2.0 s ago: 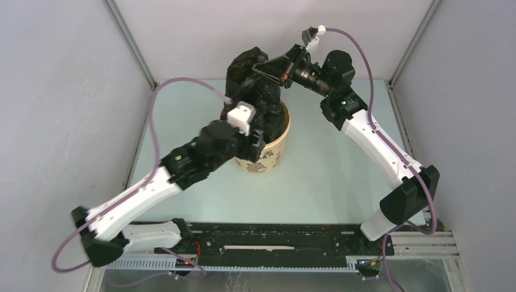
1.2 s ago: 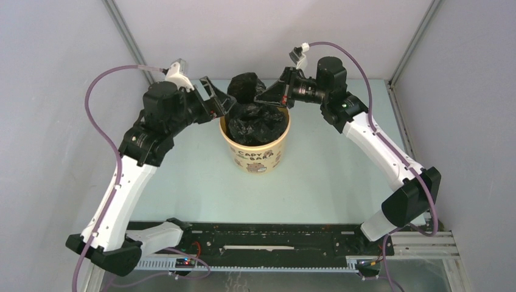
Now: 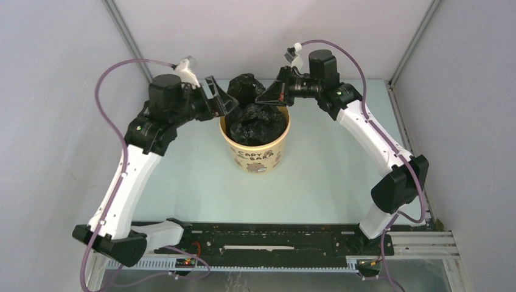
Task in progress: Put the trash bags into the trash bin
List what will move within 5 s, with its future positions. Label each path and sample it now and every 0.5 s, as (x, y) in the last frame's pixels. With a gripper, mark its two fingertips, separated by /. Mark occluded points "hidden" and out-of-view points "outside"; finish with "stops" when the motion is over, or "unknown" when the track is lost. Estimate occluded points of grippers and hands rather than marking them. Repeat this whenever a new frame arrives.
robot's left gripper: (219, 105)/(237, 101) (234, 89)/(244, 82) (216, 100)/(233, 90) (234, 112)/(255, 119) (244, 114)/(256, 121) (244, 119)/(244, 120) (240, 118)/(240, 118) stops
robot's right gripper: (256, 101)/(256, 101) (257, 104)/(257, 104) (256, 102)/(256, 102) (255, 99)/(255, 99) (253, 100)/(253, 101) (255, 107)/(270, 104) (258, 121)/(276, 109) (273, 104)/(289, 95) (260, 120)/(270, 113) (244, 122)/(256, 114) (248, 117)/(259, 110)

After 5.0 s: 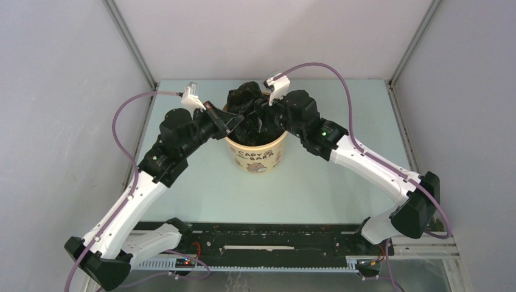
black trash bag: (252, 115) (252, 115) (252, 115) (249, 119) (253, 127) (254, 129) (254, 127) (254, 126) (253, 125) (250, 129) (258, 137)
robot's left gripper: (242, 116)/(242, 116) (241, 117)/(241, 117) (237, 120)/(237, 120) (222, 135)/(222, 135) (224, 156)/(224, 156) (225, 164)/(230, 155) (204, 165)/(219, 159) (206, 127)/(230, 130) (217, 128)/(240, 132) (212, 143)/(218, 143) (217, 163)/(217, 163)
robot's right gripper: (249, 116)/(260, 109) (244, 113)/(260, 103) (241, 112)/(247, 108) (269, 110)/(269, 110) (293, 129)/(293, 129) (303, 135)/(305, 134) (295, 136)/(308, 138) (284, 138)/(296, 145) (283, 130)/(293, 141) (288, 135)/(288, 135) (301, 148)/(301, 148)

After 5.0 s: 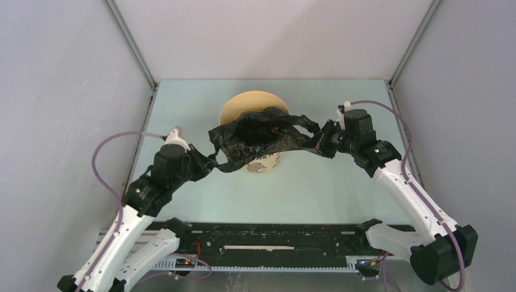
black trash bag: (258, 138) (253, 139) (255, 137) (256, 139) (256, 139) (255, 137) (253, 135) (252, 127) stops
robot's left gripper: (215, 162)/(215, 162) (216, 166)/(217, 165) (207, 175)/(220, 165) (197, 149)/(216, 144) (207, 133)/(234, 135) (202, 134)/(219, 135) (208, 126)/(209, 126) (210, 117)/(210, 117) (211, 110)/(211, 110) (222, 116)/(227, 113) (190, 114)/(207, 106)
robot's right gripper: (301, 146)/(301, 146) (293, 152)/(293, 152) (296, 157)/(305, 157) (304, 159)/(320, 154) (294, 134)/(308, 129) (296, 123)/(296, 123) (295, 109)/(295, 109) (291, 95)/(291, 95) (287, 98)/(287, 98) stops

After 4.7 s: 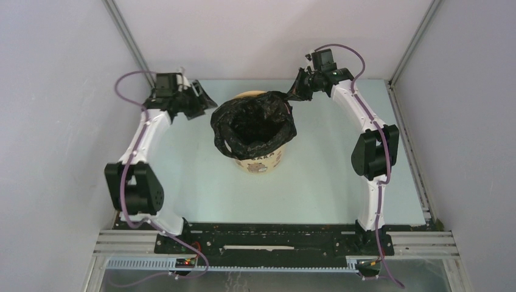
black trash bag: (253, 125) (254, 125) (254, 125) (254, 124) (254, 121) (254, 120) (254, 118) stops
robot's left gripper: (206, 112)/(217, 105) (199, 124)/(215, 122) (204, 130)/(216, 130) (210, 119)/(219, 118) (216, 115)/(217, 115) (219, 115)/(219, 115) (222, 123)/(222, 123) (220, 105)/(220, 105) (219, 127)/(219, 127) (207, 131)/(220, 123) (214, 135)/(224, 125)
robot's right gripper: (286, 98)/(286, 98) (285, 99)/(285, 99) (287, 105)/(287, 105) (283, 102)/(283, 102) (285, 95)/(285, 95) (288, 99)/(288, 99) (287, 93)/(287, 93) (290, 120)/(290, 120) (291, 115)/(291, 115) (292, 132)/(292, 132) (302, 128)/(311, 132)

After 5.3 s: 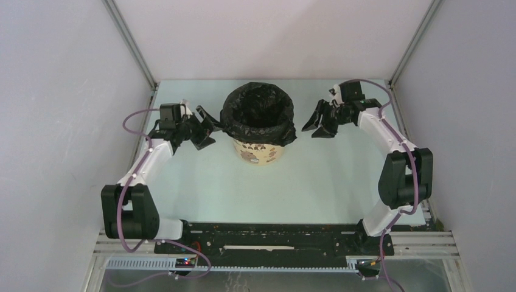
black trash bag: (258, 115) (258, 115) (260, 114) (260, 117) (262, 123) (262, 126) (262, 127) (262, 127) (274, 129) stops
yellow capybara trash bin: (258, 123) (258, 123) (260, 123) (261, 125) (263, 129) (264, 132) (264, 132) (265, 132) (277, 133) (277, 133) (277, 128)
robot's left gripper: (215, 140)/(225, 127) (211, 131)/(218, 115) (227, 132)/(230, 127) (231, 147)/(232, 146) (235, 152)/(236, 151) (228, 164)/(235, 157) (210, 165)/(225, 155) (209, 145)/(222, 133) (232, 151)/(245, 144) (225, 158)/(241, 155) (216, 159)/(233, 156)
robot's right gripper: (303, 130)/(312, 136) (289, 132)/(296, 141) (289, 141)/(291, 143) (291, 147)/(291, 147) (293, 154)/(293, 154) (301, 150)/(309, 154) (311, 125)/(323, 128) (281, 112)/(295, 112) (265, 111)/(278, 111) (268, 116)/(281, 116) (263, 118)/(277, 118)

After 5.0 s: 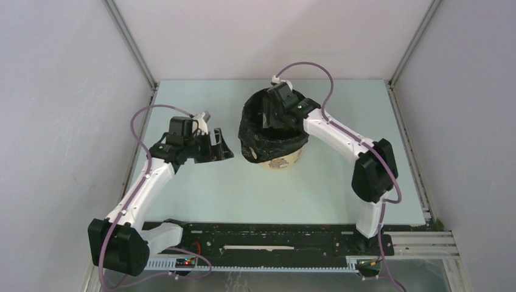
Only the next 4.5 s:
robot's left gripper: (216, 157)/(232, 155) (216, 155)/(233, 152) (212, 153)/(229, 150) (213, 155)/(230, 152) (211, 154)/(228, 152) (211, 154)/(227, 151) (214, 168)/(229, 161) (211, 166)/(226, 156) (195, 129)/(212, 121) (190, 103)/(211, 96)
robot's right gripper: (266, 124)/(280, 123) (264, 142)/(278, 141) (268, 144)/(283, 142) (278, 131)/(293, 130) (268, 149)/(283, 147) (270, 133)/(285, 131) (272, 113)/(291, 109) (328, 147)/(349, 145) (320, 163)/(340, 158) (297, 157)/(310, 146)

